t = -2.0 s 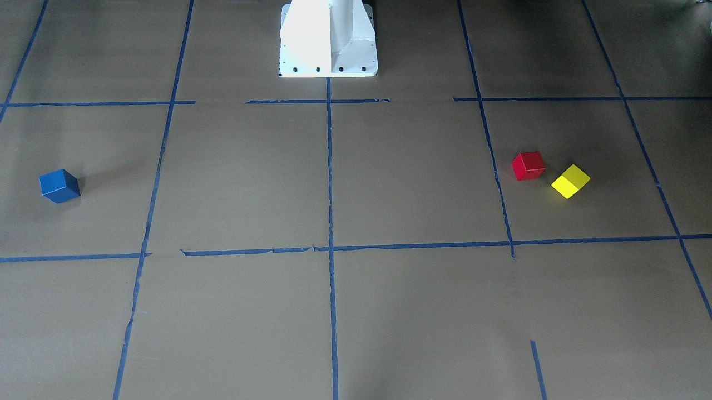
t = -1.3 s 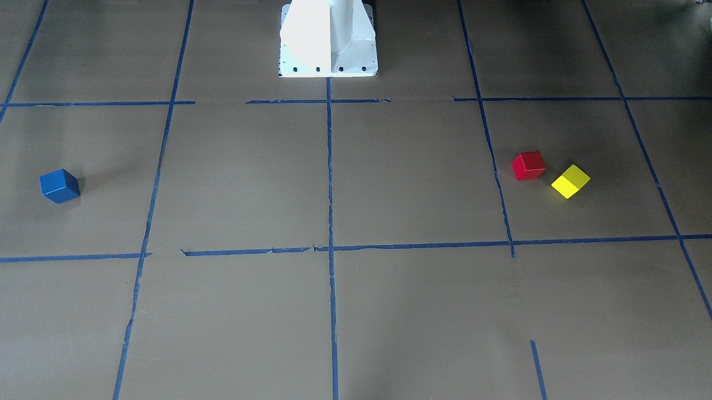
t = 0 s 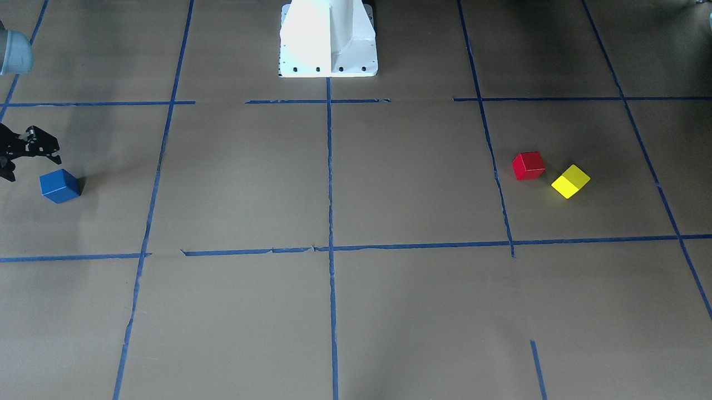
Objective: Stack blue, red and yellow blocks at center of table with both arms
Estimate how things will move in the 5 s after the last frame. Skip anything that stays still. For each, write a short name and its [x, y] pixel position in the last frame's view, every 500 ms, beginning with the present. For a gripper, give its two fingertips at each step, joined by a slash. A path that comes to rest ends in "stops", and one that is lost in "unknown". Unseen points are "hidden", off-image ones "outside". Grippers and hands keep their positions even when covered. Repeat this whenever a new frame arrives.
blue block: [60, 186] [61, 186] [62, 186] [100, 181] [215, 169] [302, 171] [329, 175] [332, 177] stops
robot's left gripper: outside outside outside outside outside outside outside outside outside/[706, 129] [674, 148]/[636, 146] [591, 147]/[559, 152]
robot's right gripper: [58, 163]/[15, 179] [73, 174]/[32, 190] [78, 187]/[48, 198] [94, 184]/[70, 194] [221, 170]/[198, 176] [321, 174]/[299, 175] [347, 182]/[325, 181] [346, 182]/[324, 181] [350, 178]/[318, 180] [326, 165]/[285, 169] [274, 153]/[232, 159]

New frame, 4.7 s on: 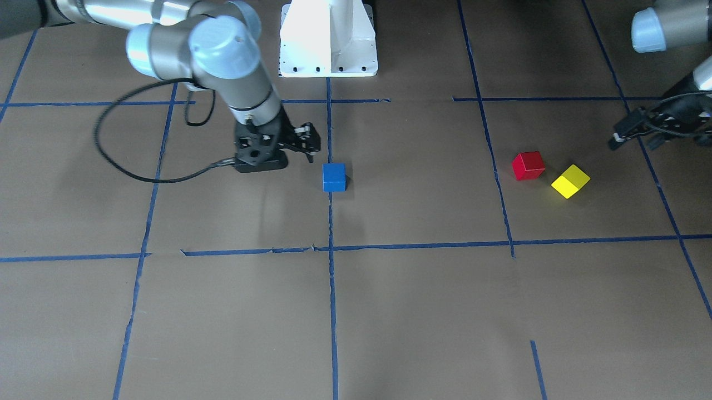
red block: [528, 166] [528, 166] [528, 166] [528, 166] [524, 169] [519, 172] [490, 170] [410, 156] [345, 153] [339, 158] [333, 163]
robot's left gripper: [644, 149]/[609, 150] [569, 146]/[537, 152] [540, 145]/[508, 151] [536, 150]/[503, 153] [543, 156]/[510, 159] [537, 162]/[514, 164] [507, 176]/[486, 178] [425, 160]/[401, 159] [360, 149]/[336, 148] [343, 158]/[320, 157] [341, 161]/[318, 160]
robot's right gripper: [306, 160]/[265, 165] [268, 152]/[226, 158] [266, 151]/[226, 157] [267, 150]/[226, 156] [267, 150]/[226, 156] [266, 150]/[225, 156] [251, 149]/[210, 155] [172, 148]/[127, 157] [139, 145]/[94, 156] stops

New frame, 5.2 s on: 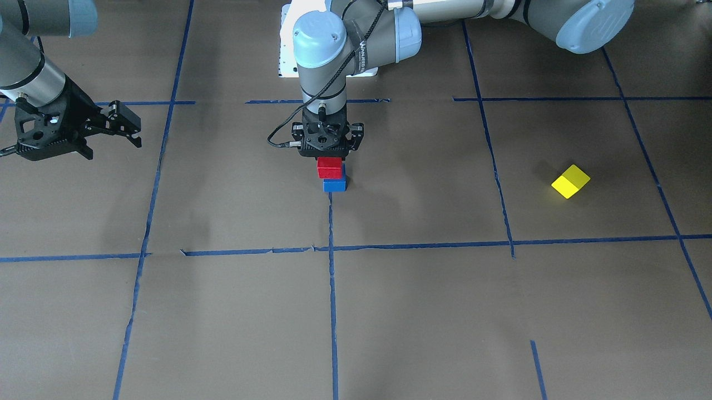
yellow block: [571, 181] [571, 181] [571, 181] [571, 181] [571, 181] [571, 181] [571, 181] [571, 181] [567, 182] [557, 183] [546, 185]
robot's left gripper: [342, 161]/[318, 161] [344, 163]/[321, 163] [348, 164]/[316, 163] [360, 158]/[318, 156] [432, 157]/[389, 152] [546, 165]/[504, 158] [581, 154]/[547, 162] [583, 167]/[560, 185] [587, 174]/[567, 193] [586, 177]/[567, 195] [573, 185]/[560, 197]

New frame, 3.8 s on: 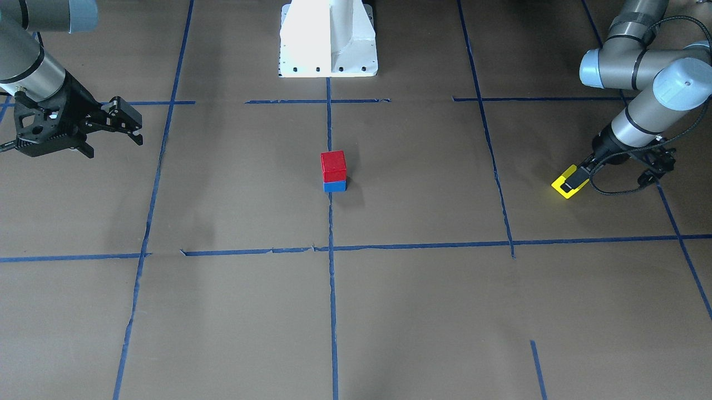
yellow block: [571, 181] [560, 183] [550, 184] [521, 181] [454, 169] [386, 157] [341, 150] [338, 152] stops
robot's left gripper: [585, 172]/[565, 191] [588, 175]/[568, 195] [579, 183]/[566, 195] [531, 179]/[516, 189] [420, 145]/[398, 150] [359, 147]/[334, 151] [350, 157]/[325, 161] [346, 160]/[321, 164] [345, 161]/[321, 164] [352, 158]/[317, 163] [354, 147]/[310, 152]
robot's right gripper: [140, 143]/[94, 155] [140, 142]/[95, 154] [140, 142]/[95, 154] [136, 142]/[90, 155] [121, 145]/[74, 156] [116, 146]/[69, 157] stops

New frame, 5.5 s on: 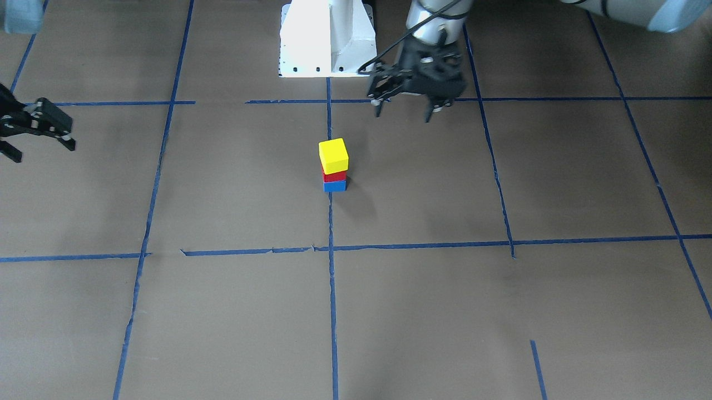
robot's left gripper: [420, 125]/[375, 120] [582, 114]/[536, 101] outside/[692, 95] outside outside outside stops
robot's right gripper: [74, 148]/[24, 159] outside outside outside outside outside stops

